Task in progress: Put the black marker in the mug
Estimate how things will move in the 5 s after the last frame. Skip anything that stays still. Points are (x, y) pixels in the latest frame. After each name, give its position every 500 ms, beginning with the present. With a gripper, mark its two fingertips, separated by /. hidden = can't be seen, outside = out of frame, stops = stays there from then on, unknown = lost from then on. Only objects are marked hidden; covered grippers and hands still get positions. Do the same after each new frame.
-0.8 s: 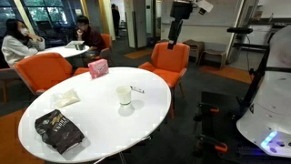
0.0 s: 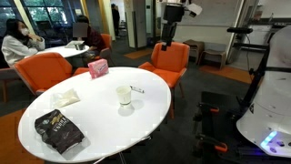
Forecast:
black and white marker: (137, 89) (137, 89) (137, 89) (137, 89) (137, 89) (137, 89) (137, 89) (134, 87) (125, 80) (119, 78) (116, 82)
gripper: (168, 46)/(163, 50) (152, 56)/(146, 61) (144, 65)/(137, 70) (143, 74)/(136, 80) (142, 79)/(136, 85) (140, 83)/(134, 89) (137, 86)/(133, 90) (136, 88)/(135, 89) (123, 79)/(122, 80) (118, 75)/(116, 76) (114, 82)/(112, 83)

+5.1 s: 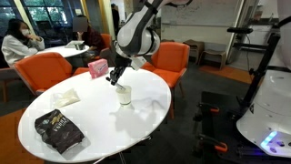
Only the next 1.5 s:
black and white marker: (115, 84) (118, 85) (123, 92) (126, 92)
gripper: (115, 83)/(113, 84) (117, 82)/(116, 84) (120, 82)/(117, 86) (130, 73)/(123, 79)

